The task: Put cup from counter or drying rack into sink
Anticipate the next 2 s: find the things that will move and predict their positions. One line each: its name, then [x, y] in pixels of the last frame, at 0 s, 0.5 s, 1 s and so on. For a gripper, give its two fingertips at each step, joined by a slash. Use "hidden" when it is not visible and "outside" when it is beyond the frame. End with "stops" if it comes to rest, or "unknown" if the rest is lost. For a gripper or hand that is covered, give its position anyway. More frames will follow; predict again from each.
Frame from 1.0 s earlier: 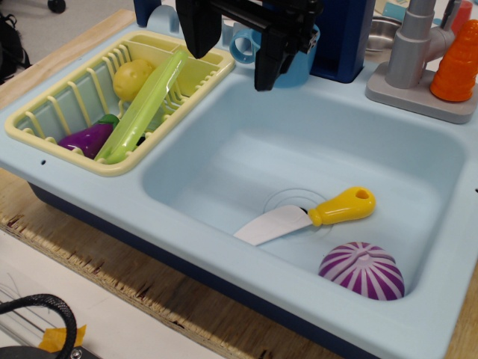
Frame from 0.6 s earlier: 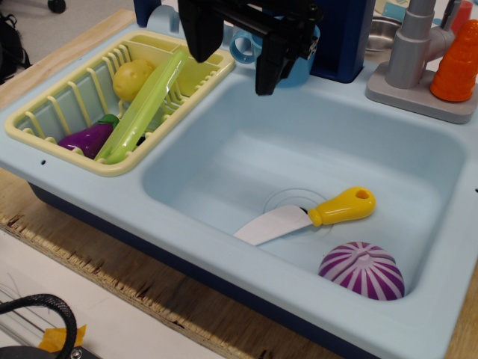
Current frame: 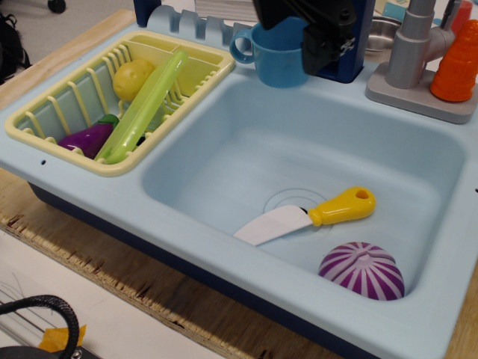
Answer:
blue cup: [279, 52] [279, 52] [276, 55] [237, 92] [233, 171]
black robot gripper: [270, 28]/[310, 73] [285, 54]/[313, 86] [287, 74]/[297, 85] [255, 112]/[267, 123] [243, 153]/[261, 165]

